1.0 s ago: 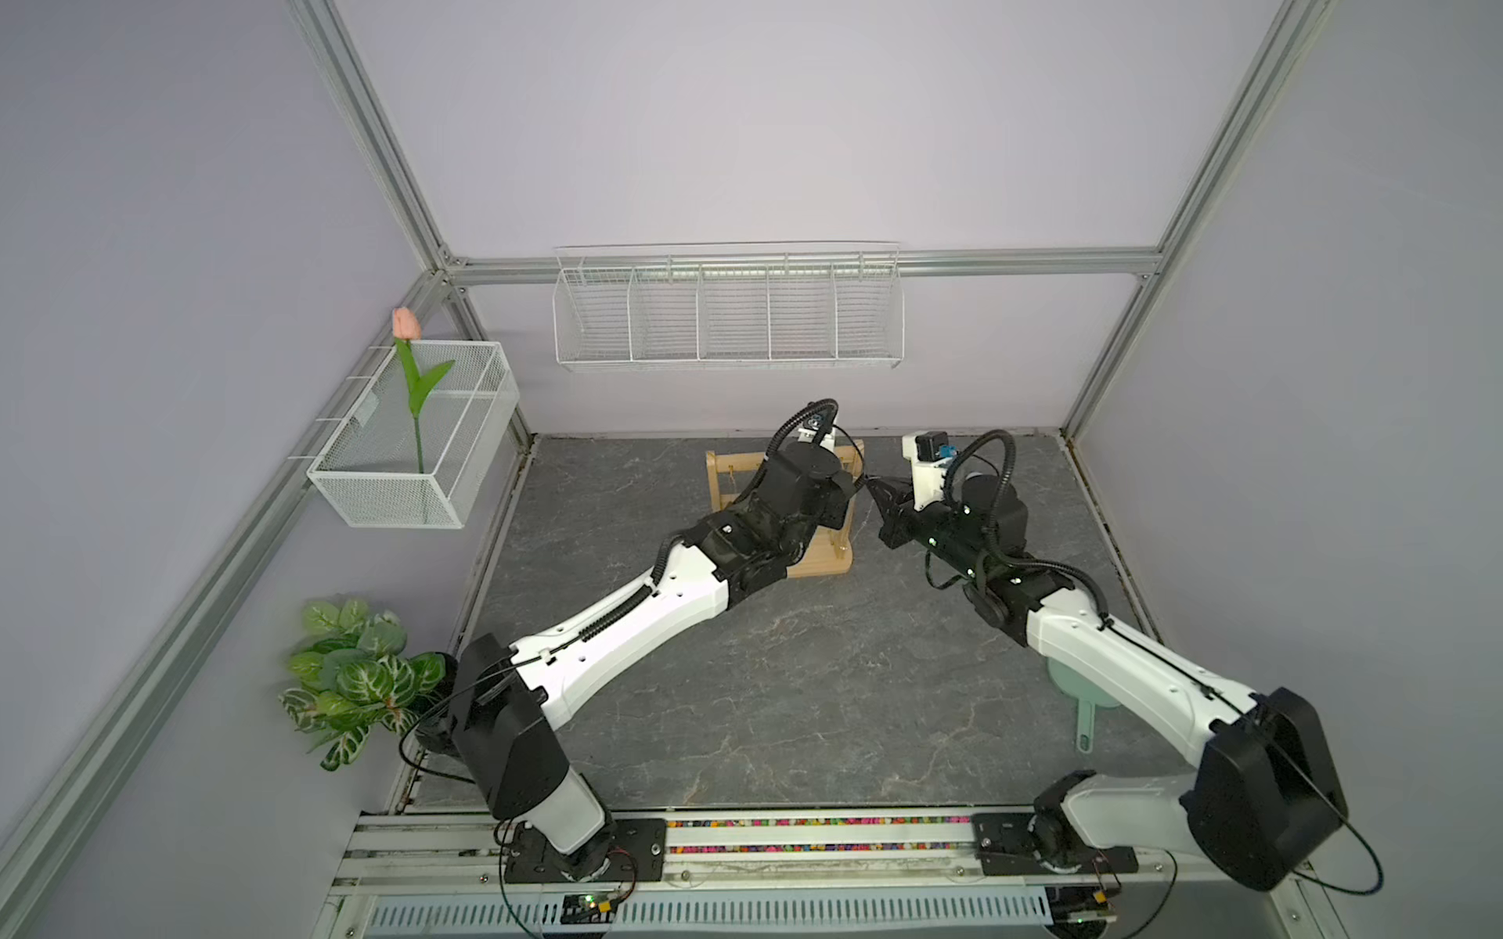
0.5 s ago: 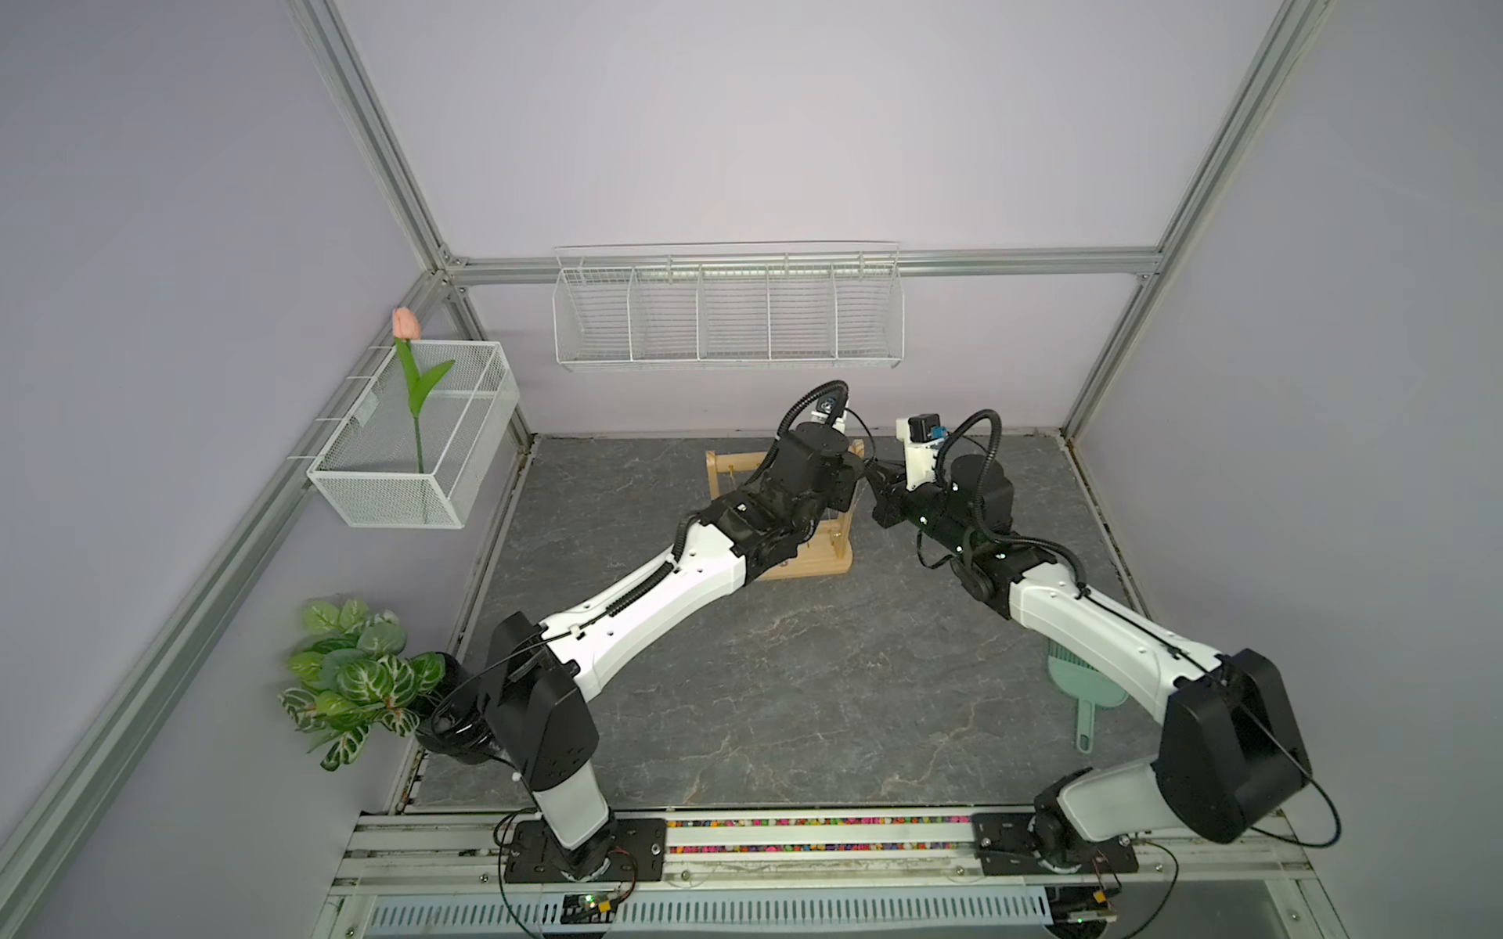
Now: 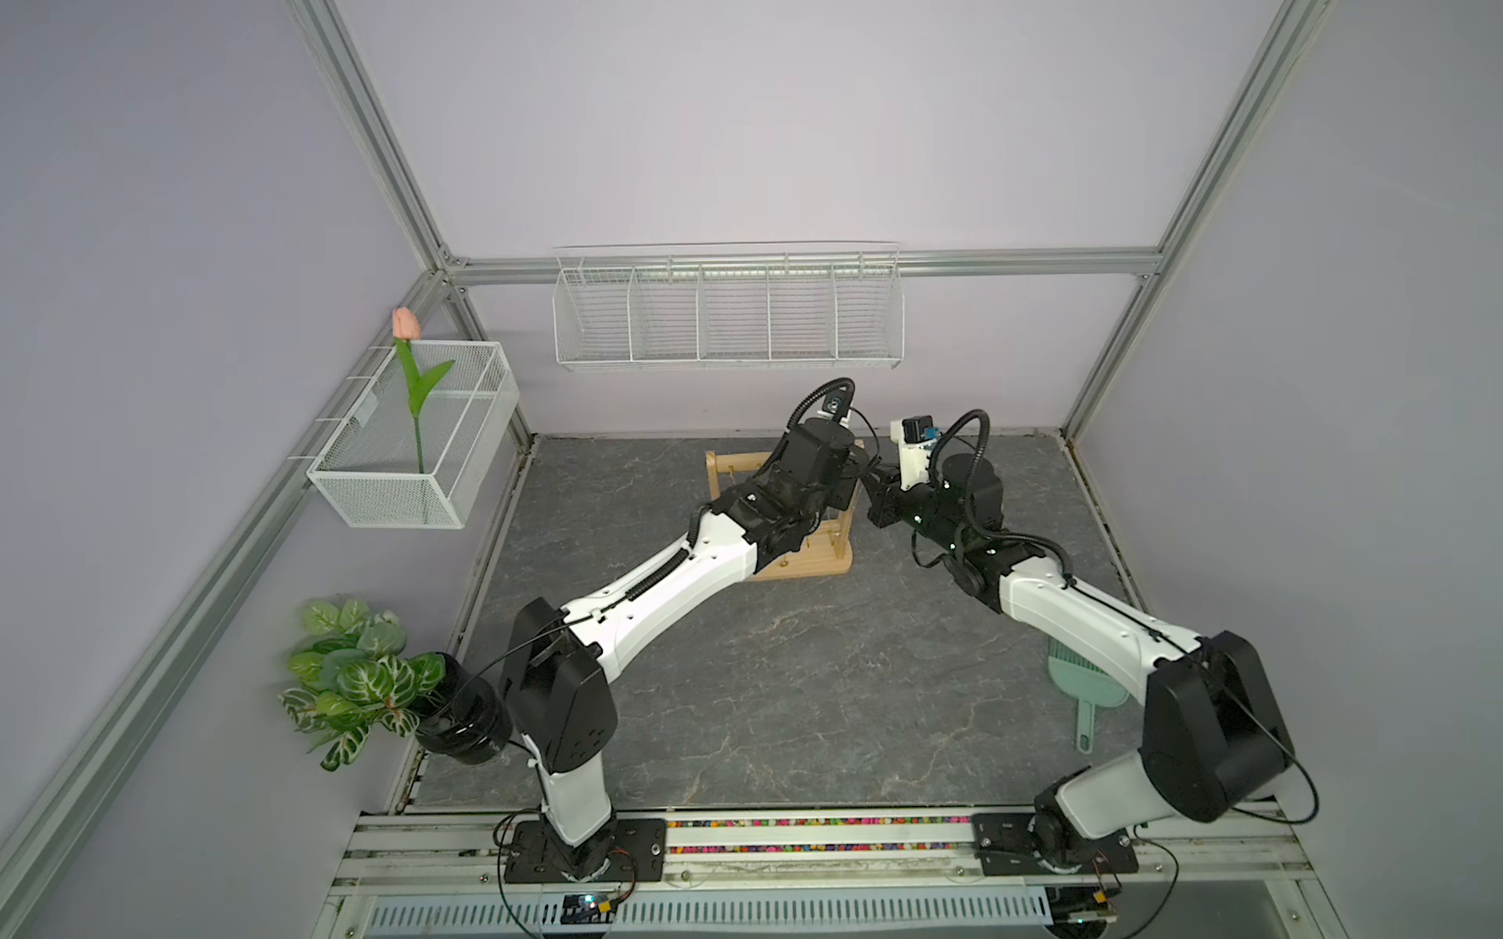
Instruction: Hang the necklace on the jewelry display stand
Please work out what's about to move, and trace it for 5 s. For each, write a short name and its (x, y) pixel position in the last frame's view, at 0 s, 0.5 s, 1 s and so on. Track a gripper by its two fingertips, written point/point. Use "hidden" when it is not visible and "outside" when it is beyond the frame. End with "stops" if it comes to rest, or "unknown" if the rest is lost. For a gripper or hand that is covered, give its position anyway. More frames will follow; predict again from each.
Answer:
robot's left gripper: (833, 451)/(834, 451) (835, 448)/(835, 448) (825, 443)/(844, 449) (802, 506)/(822, 510) (831, 546)/(850, 549) (833, 522)/(848, 522) (835, 512)/(848, 511) (847, 514)/(847, 514) (845, 516)/(846, 516) (834, 518)/(834, 518) (833, 516)/(833, 516)

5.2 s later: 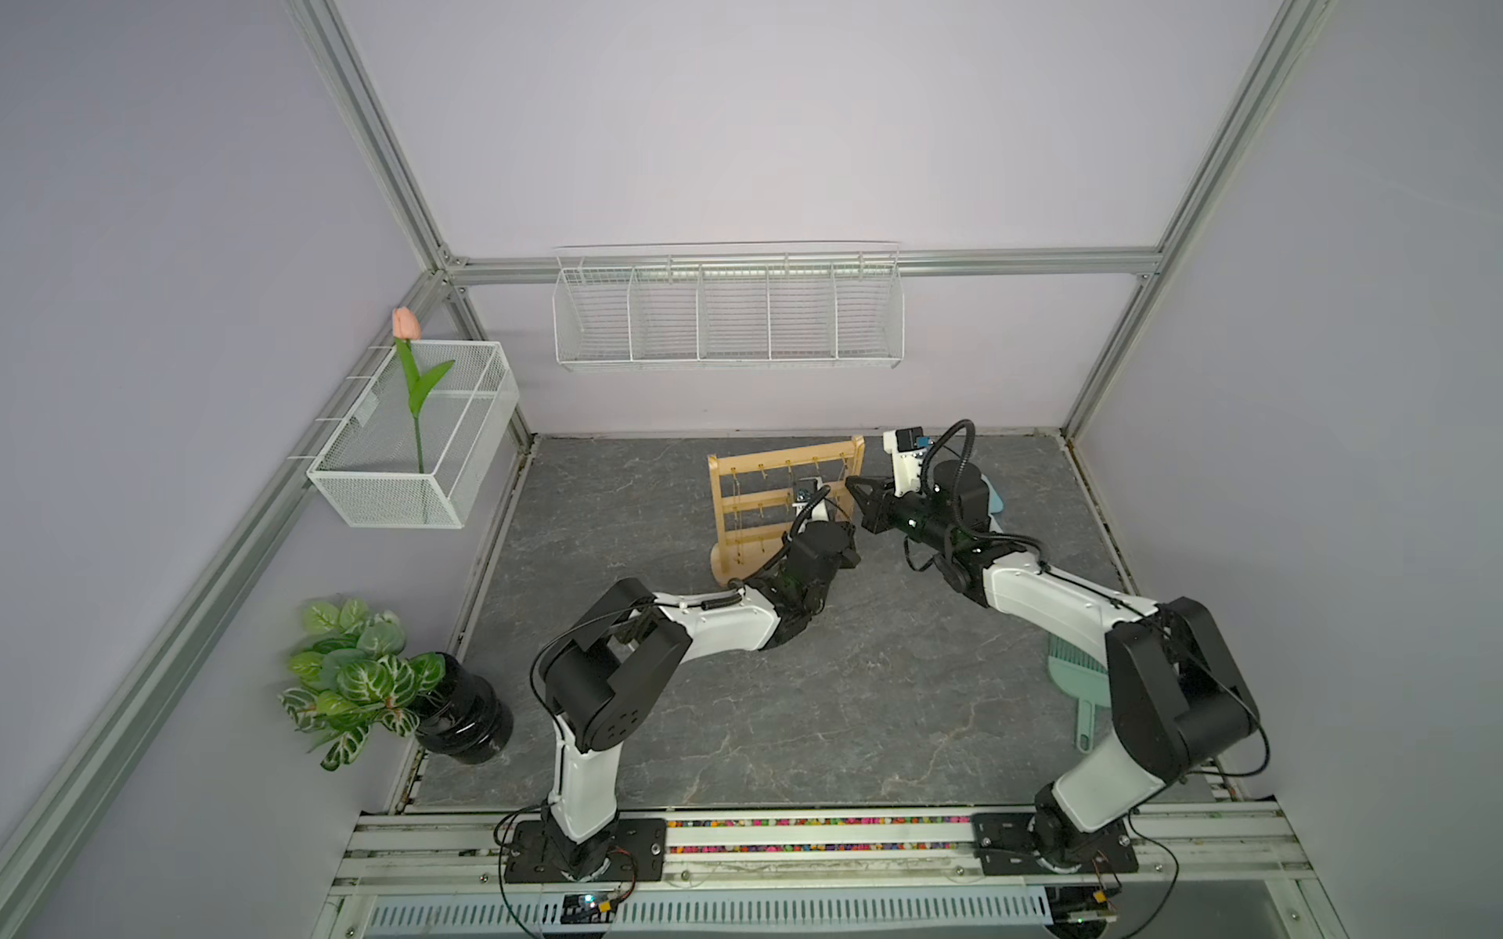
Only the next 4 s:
robot's left gripper: (833, 515)/(834, 515) (829, 515)/(829, 515) (824, 521)/(829, 520) (824, 521)/(842, 521) (811, 526)/(835, 524) (784, 541)/(811, 538) (575, 537)/(637, 511) (557, 582)/(616, 568) (568, 560)/(625, 549)
robot's right gripper: (847, 480)/(847, 480) (845, 479)/(846, 479) (844, 487)/(850, 485) (848, 492)/(862, 489) (855, 502)/(877, 497) (872, 522)/(907, 515) (943, 570)/(993, 569) (1003, 569)/(1053, 579) (985, 560)/(1033, 562)

